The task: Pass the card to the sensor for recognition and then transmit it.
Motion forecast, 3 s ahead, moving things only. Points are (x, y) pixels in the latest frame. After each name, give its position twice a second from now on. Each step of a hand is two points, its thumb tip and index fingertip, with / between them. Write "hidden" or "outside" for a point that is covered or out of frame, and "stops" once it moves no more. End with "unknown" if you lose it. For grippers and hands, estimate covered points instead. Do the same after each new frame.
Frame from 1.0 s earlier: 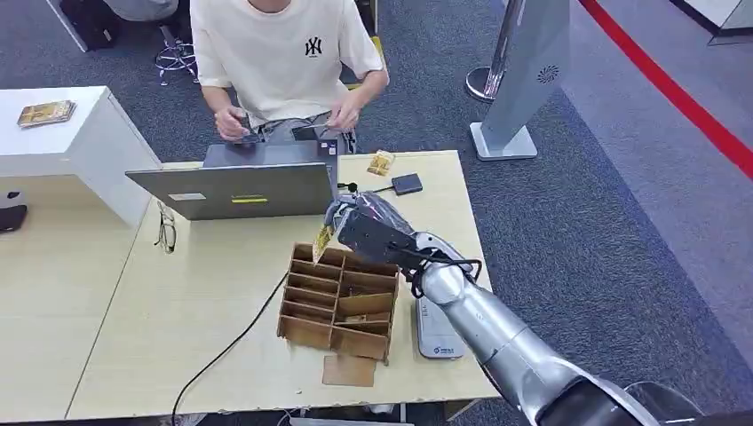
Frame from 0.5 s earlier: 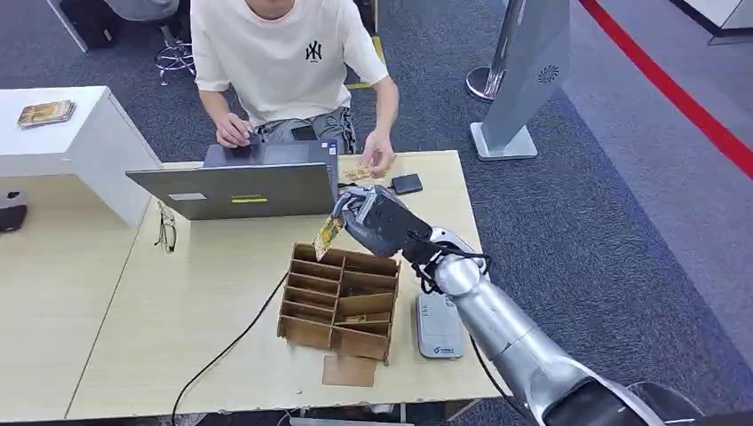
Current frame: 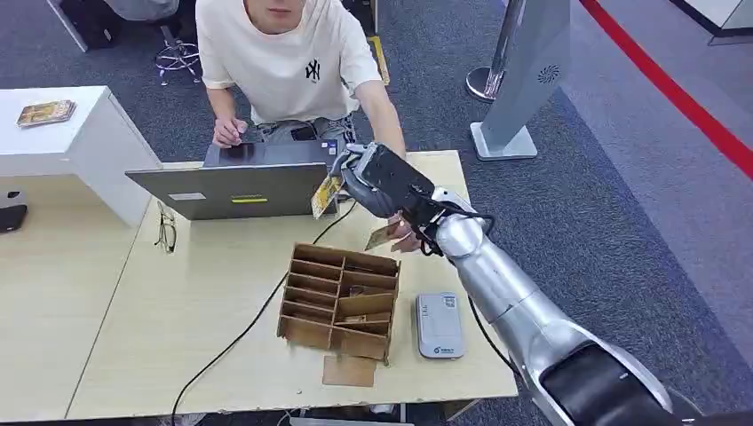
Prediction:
yellow printed card: (326, 195) (330, 165) (343, 152) (372, 169) (356, 188) hidden hidden
yellow printed card: (384, 235) (369, 273) hidden hidden hidden hidden hidden
robot hand: (340, 184)/(332, 178) (344, 152)/(335, 148) (351, 139)/(342, 134) (360, 140)/(351, 125) (352, 152)/(349, 115) (332, 177)/(344, 105) (348, 211)/(347, 135)
human hand on the left: (245, 127)/(239, 142) (248, 121)/(241, 138) (248, 116)/(241, 131) (250, 108)/(244, 121) (248, 107)/(242, 121) (248, 113)/(242, 127) (249, 118)/(247, 131)
human hand on the right: (391, 226)/(392, 239) (383, 266)/(390, 276) (373, 241)/(390, 260) (354, 155)/(350, 171) (366, 191)/(375, 198) (380, 238)/(405, 250) (364, 252)/(398, 286)

